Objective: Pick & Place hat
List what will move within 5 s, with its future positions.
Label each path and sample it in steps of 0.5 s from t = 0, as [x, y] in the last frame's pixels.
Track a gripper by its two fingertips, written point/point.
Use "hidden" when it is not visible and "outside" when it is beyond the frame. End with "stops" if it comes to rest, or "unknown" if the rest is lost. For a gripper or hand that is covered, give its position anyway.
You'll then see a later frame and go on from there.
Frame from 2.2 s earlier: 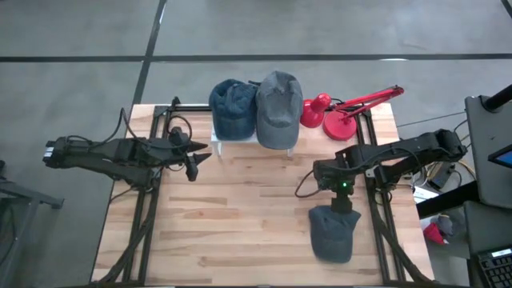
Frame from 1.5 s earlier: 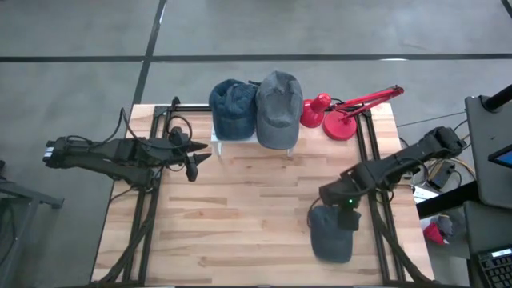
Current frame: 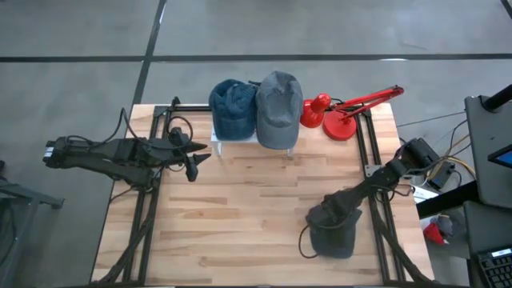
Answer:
dark blue baseball cap: [333, 230] [316, 215] [299, 201] [282, 186] [262, 125] [254, 115] [246, 129] [246, 155] [250, 183] [246, 187] [243, 195]
robot's left gripper: [207, 146]/[211, 154] [207, 146]/[211, 154] [206, 147]/[210, 155] [205, 149]/[210, 155] [206, 149]/[210, 155] [205, 148]/[208, 155] [206, 133]/[208, 142] [217, 141]/[216, 153] [224, 158]/[221, 169] [233, 168]/[232, 178] [238, 176]/[238, 186]
robot's right gripper: [331, 230]/[331, 225] [323, 231]/[323, 230] [303, 229]/[302, 228] [293, 187]/[293, 186] [274, 127]/[274, 127] [264, 114]/[264, 114] [256, 122]/[256, 122] [254, 148]/[254, 148] [260, 178]/[259, 178] [255, 181]/[255, 181] [251, 188]/[250, 187]

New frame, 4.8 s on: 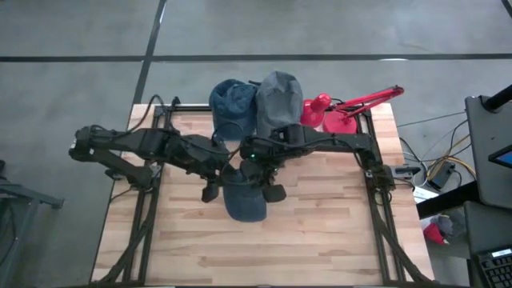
dark blue baseball cap: [244, 192] [242, 199] [242, 200] [242, 201] [242, 201] stops
robot's left gripper: [237, 173]/[237, 183] [237, 179]/[238, 189] [235, 188]/[235, 197] [238, 184]/[238, 194] [239, 183]/[239, 193] [239, 183]/[239, 192] [239, 179]/[240, 194] [242, 179]/[242, 195] [239, 185]/[239, 200] [237, 185]/[238, 200] [232, 180]/[234, 195]
robot's right gripper: [253, 187]/[252, 186] [249, 192]/[249, 192] [249, 192]/[249, 192] [248, 193]/[248, 193] [247, 193]/[247, 192] stops

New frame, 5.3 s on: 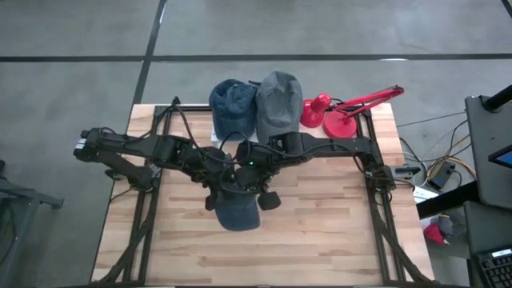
dark blue baseball cap: [238, 203] [235, 203] [232, 203] [226, 195] [216, 167] [224, 141] [234, 120] [237, 108] [233, 102] stops
robot's left gripper: [234, 184]/[235, 199] [234, 187]/[235, 197] [233, 196]/[233, 196] [226, 189]/[227, 189] [211, 160]/[211, 160] [216, 134]/[216, 134] [226, 113]/[226, 113] [230, 105]/[230, 105] [227, 96]/[227, 96] stops
robot's right gripper: [243, 194]/[243, 193] [240, 194]/[240, 193] [243, 196]/[241, 191] [267, 189]/[263, 181] [270, 188]/[267, 182] [276, 183]/[274, 179] [297, 182]/[295, 179] [306, 180]/[304, 177] [306, 180]/[304, 175] [305, 178]/[304, 175] [303, 173]/[302, 169]

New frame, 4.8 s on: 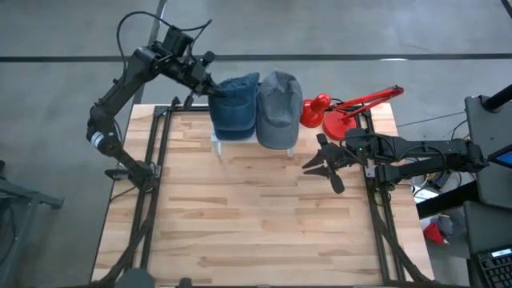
robot's left gripper: [224, 96]/[224, 96] [227, 102]/[227, 102] [226, 101]/[226, 102] [226, 97]/[225, 104] [221, 92]/[219, 102] [205, 88]/[207, 97] [201, 117]/[197, 126] [192, 132]/[190, 141] [191, 135]/[190, 144] [201, 141]/[200, 149] [207, 153]/[206, 163]
robot's right gripper: [303, 173]/[302, 169] [303, 173]/[302, 168] [303, 172]/[302, 169] [303, 173]/[302, 168] [303, 173]/[302, 168] [303, 173]/[302, 169] [303, 173]/[302, 169] [301, 170]/[300, 167] [299, 162]/[299, 158] [299, 162]/[299, 158] [300, 166]/[299, 164]

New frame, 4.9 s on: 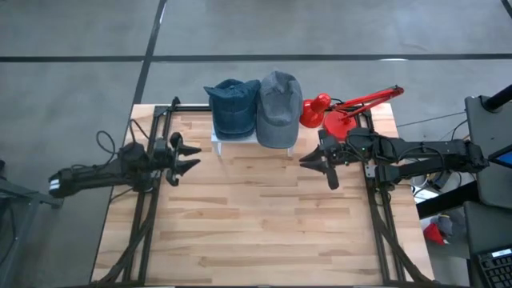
robot's right gripper: [299, 164]/[299, 161] [315, 166]/[314, 161] [324, 169]/[323, 166] [330, 168]/[329, 165] [327, 170]/[326, 166] stops

